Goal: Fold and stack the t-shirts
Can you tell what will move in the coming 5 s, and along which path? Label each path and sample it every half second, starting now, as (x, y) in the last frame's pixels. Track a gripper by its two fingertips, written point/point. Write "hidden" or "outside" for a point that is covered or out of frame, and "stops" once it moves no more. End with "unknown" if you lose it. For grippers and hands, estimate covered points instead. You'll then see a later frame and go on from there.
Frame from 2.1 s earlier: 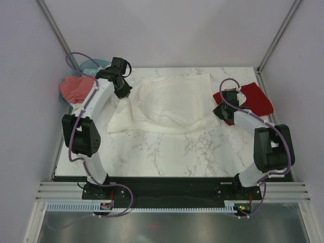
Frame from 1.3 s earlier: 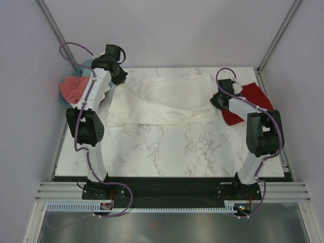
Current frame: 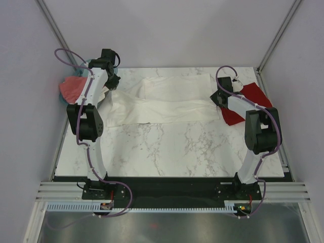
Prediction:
white t-shirt: (162, 101) (162, 101) (163, 101) (163, 101) (164, 101) (167, 103) (168, 103) (168, 104) (168, 108) (169, 110) (169, 115)
robot's left gripper: (114, 89)/(114, 89) (116, 89)/(117, 88) (112, 96)/(120, 88) (123, 124)/(134, 113) (123, 126)/(134, 116) (115, 128)/(124, 118) (112, 131)/(120, 120) (115, 126)/(116, 124) (104, 122)/(104, 122) (100, 128)/(100, 128) (100, 134)/(100, 134)
robot's right gripper: (214, 100)/(214, 100) (211, 96)/(216, 101) (213, 103)/(220, 109) (212, 113)/(218, 119) (214, 118)/(214, 118) (220, 117)/(220, 117) (219, 120)/(219, 120) (220, 120)/(220, 120) (221, 121)/(221, 121) (220, 123)/(220, 123) (222, 130)/(222, 130)

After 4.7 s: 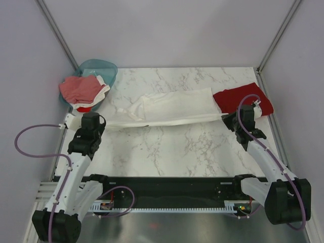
white t-shirt: (169, 110) (169, 119) (165, 125) stops
robot's left gripper: (98, 125)/(98, 125) (99, 139)/(100, 137) (100, 136)/(110, 123) (117, 131)/(127, 121) (135, 109)/(148, 103) (149, 96)/(158, 95) (147, 102)/(155, 103) (149, 102)/(149, 102) (147, 94)/(147, 94) (145, 88)/(145, 88) (139, 90)/(139, 90)
robot's right gripper: (223, 117)/(223, 117) (223, 133)/(223, 133) (218, 121)/(226, 129) (205, 115)/(214, 120) (195, 105)/(203, 109) (193, 99)/(201, 103) (194, 99)/(203, 103) (196, 98)/(204, 103) (203, 89)/(212, 93) (206, 90)/(214, 94) (210, 91)/(210, 91)

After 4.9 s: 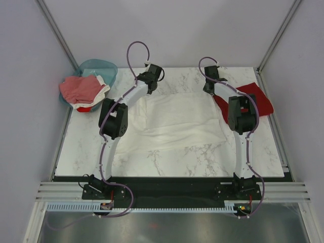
robot's left gripper: (140, 90)/(140, 90) (135, 84)/(135, 84) (134, 80)/(134, 80) (136, 81)/(136, 81) (136, 81)/(136, 81) (136, 81)/(136, 81) (136, 83)/(136, 83) (137, 83)/(137, 83) (128, 84)/(139, 84) (122, 91)/(133, 90) (125, 100)/(135, 99)
robot's right gripper: (210, 91)/(210, 91) (212, 91)/(212, 91) (209, 89)/(215, 92) (194, 84)/(200, 86) (159, 96)/(165, 96) (146, 104)/(152, 103) (143, 103)/(148, 102) (143, 103)/(143, 103) (139, 97)/(139, 97) (134, 86)/(134, 86) (132, 86)/(132, 86)

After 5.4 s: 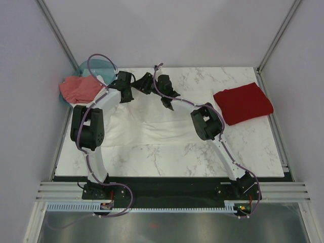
robot's left gripper: (127, 101)/(127, 101) (126, 101)/(126, 101) (125, 101)/(125, 101) (124, 101)/(124, 101) (122, 102)/(122, 102) (112, 97)/(112, 97) (99, 100)/(108, 97) (101, 96)/(110, 92) (109, 119)/(119, 114) (121, 139)/(129, 132) (124, 150)/(130, 141)
robot's right gripper: (131, 86)/(134, 87) (146, 95)/(153, 97) (153, 123)/(160, 123) (163, 127)/(173, 126) (171, 130)/(178, 130) (181, 125)/(187, 126) (184, 126)/(191, 128) (179, 131)/(189, 131) (183, 123)/(196, 123) (221, 116)/(229, 124) (217, 114)/(224, 121)

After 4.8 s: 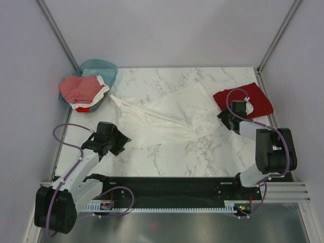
white t-shirt: (165, 119) (165, 119) (165, 119) (166, 119) (166, 119) (167, 119) (168, 108) (168, 99) (168, 100) (163, 101) (155, 69)
robot's left gripper: (124, 148)/(130, 139) (124, 152)/(129, 143) (123, 154)/(126, 144) (123, 155)/(126, 146) (120, 152)/(122, 142) (121, 148)/(121, 148) (110, 110)/(110, 110) (84, 84)/(84, 84) (74, 86)/(74, 86) (101, 60)/(101, 60) (95, 42)/(95, 42)
robot's right gripper: (218, 116)/(224, 122) (220, 116)/(227, 125) (220, 119)/(225, 124) (224, 123)/(224, 123) (224, 124)/(224, 124) (225, 123)/(225, 123) (229, 107)/(229, 107) (256, 72)/(256, 72) (277, 75)/(277, 75) (233, 74)/(233, 74) (224, 60)/(224, 60)

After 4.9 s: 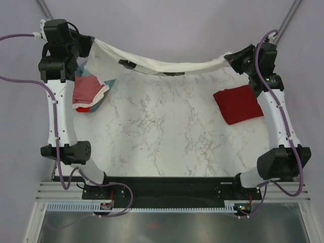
white t-shirt: (154, 66) (163, 97) (165, 113) (168, 118) (170, 122) (170, 122) (170, 121) stops
robot's left gripper: (92, 38)/(92, 38) (109, 103)/(109, 103) (112, 131)/(112, 131) (106, 143)/(113, 131) (111, 128)/(119, 118) (126, 117)/(135, 109) (130, 117)/(138, 109) (125, 120)/(133, 111) (118, 120)/(126, 111) (120, 116)/(129, 107) (120, 115)/(129, 107)
robot's right gripper: (226, 57)/(226, 57) (216, 104)/(216, 104) (225, 127)/(225, 127) (230, 131)/(237, 138) (216, 119)/(222, 124) (215, 102)/(220, 107) (218, 96)/(223, 101) (220, 91)/(226, 98) (216, 82)/(224, 86) (214, 88)/(221, 91) (219, 91)/(219, 91)

